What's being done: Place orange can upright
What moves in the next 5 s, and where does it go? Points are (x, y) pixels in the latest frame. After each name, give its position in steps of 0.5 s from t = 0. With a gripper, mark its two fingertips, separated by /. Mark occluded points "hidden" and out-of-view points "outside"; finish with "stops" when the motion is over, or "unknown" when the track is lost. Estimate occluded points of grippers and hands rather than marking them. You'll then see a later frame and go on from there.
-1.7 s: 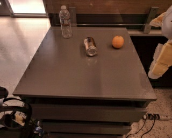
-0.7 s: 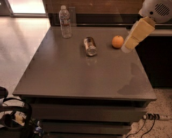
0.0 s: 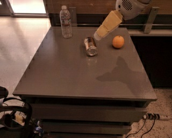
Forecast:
robot gripper: (96, 37)/(126, 16) (91, 35)/(122, 19) (87, 33)/(118, 22) (82, 32)/(114, 23) (77, 35)/(109, 27) (74, 38)/(106, 31) (74, 41)/(106, 35) (73, 43)/(104, 37) (73, 44)/(103, 39) (75, 46)/(102, 41) (81, 49)/(96, 45)

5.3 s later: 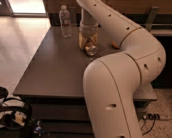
orange soda can: (89, 46) (89, 46) (91, 42) (93, 36) (96, 30) (96, 27) (94, 29) (88, 35) (84, 37) (83, 39) (80, 41)
robot gripper: (82, 49)/(95, 45) (82, 49)/(95, 44) (83, 44)/(95, 39) (85, 37)/(96, 32) (87, 30)/(97, 25) (87, 28)/(94, 23) (85, 30)/(92, 24) (79, 36)/(85, 30) (76, 38)/(81, 32) (75, 39)/(80, 33) (73, 40)/(77, 34)

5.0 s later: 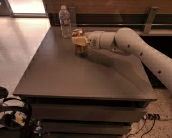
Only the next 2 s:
orange soda can: (80, 41) (83, 44) stops
robot gripper: (73, 40)/(77, 34) (76, 43)/(80, 37) (77, 45)/(81, 38) stops

